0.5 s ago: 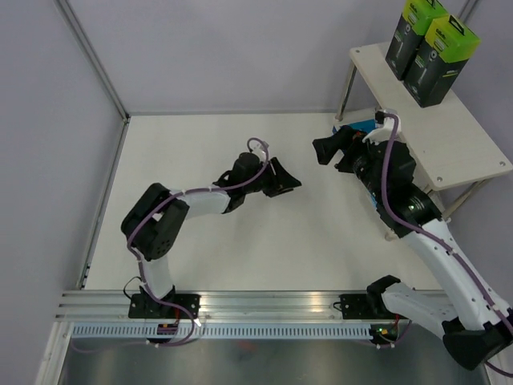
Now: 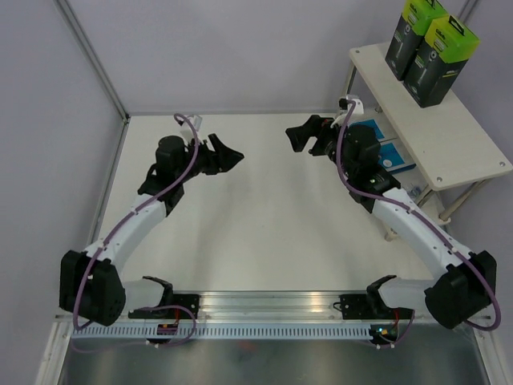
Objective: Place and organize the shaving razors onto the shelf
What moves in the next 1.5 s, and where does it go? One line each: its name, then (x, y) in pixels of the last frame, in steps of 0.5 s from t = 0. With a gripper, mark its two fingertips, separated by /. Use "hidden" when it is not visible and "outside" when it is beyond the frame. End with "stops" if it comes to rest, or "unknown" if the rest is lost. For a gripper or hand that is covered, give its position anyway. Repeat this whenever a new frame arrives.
robot's left gripper: (228, 157)/(242, 155) (171, 162)/(193, 158) (170, 173)/(191, 169) (168, 171)/(190, 167)
robot's right gripper: (289, 129)/(313, 129) (277, 151)/(297, 146) (281, 168)/(300, 162) (280, 164)/(300, 158)

